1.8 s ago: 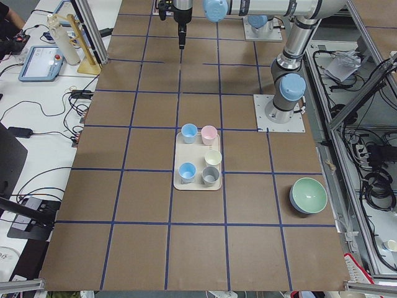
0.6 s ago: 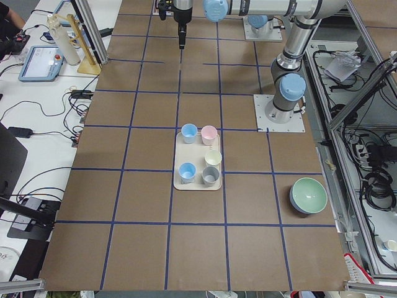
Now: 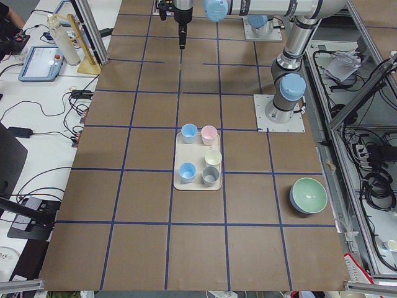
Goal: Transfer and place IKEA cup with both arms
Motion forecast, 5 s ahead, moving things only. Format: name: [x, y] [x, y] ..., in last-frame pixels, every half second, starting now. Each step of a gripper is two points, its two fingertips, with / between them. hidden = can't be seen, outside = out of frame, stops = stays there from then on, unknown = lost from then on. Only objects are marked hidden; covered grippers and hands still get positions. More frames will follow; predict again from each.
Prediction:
robot's left gripper: [182, 49]/[182, 36] [182, 49]/[182, 35] [182, 49]/[182, 35] [182, 49]/[182, 35] [182, 48]/[182, 35] [182, 48]/[182, 35] [182, 49]/[182, 35] [182, 50]/[181, 36] [183, 55]/[180, 39] [184, 64]/[182, 45] [185, 55]/[183, 35]

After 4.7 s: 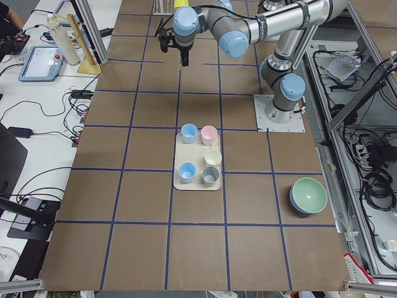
robot's left gripper: [184, 62]/[183, 42] [184, 51]/[182, 31] [181, 33]/[180, 12] [182, 10]/outside outside outside outside outside outside outside outside

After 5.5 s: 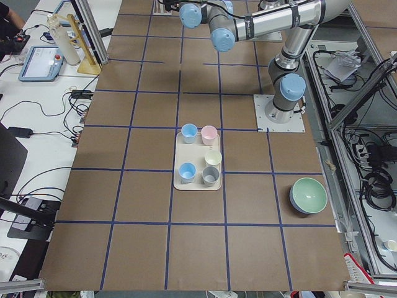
yellow cup: hidden hidden [174, 91] [176, 103] [181, 126] [186, 148] stops
robot's left gripper: outside [180, 20]/[180, 19] [174, 64]/[174, 64] [178, 105]/[178, 104] [182, 132]/[182, 131] [187, 143]/[187, 143] [190, 144]/[190, 143] [191, 143]/[191, 143] [190, 146]/[191, 137] [187, 136]/[188, 120] [185, 99]/[187, 85]
robot's right gripper: outside outside outside/[181, 0] outside outside outside outside outside stops

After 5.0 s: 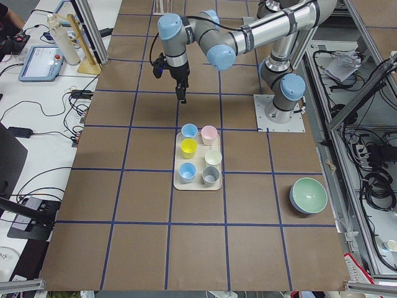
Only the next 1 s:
robot's left gripper: [185, 102]/[187, 88] [188, 68]/[188, 55] [186, 57]/[186, 44]

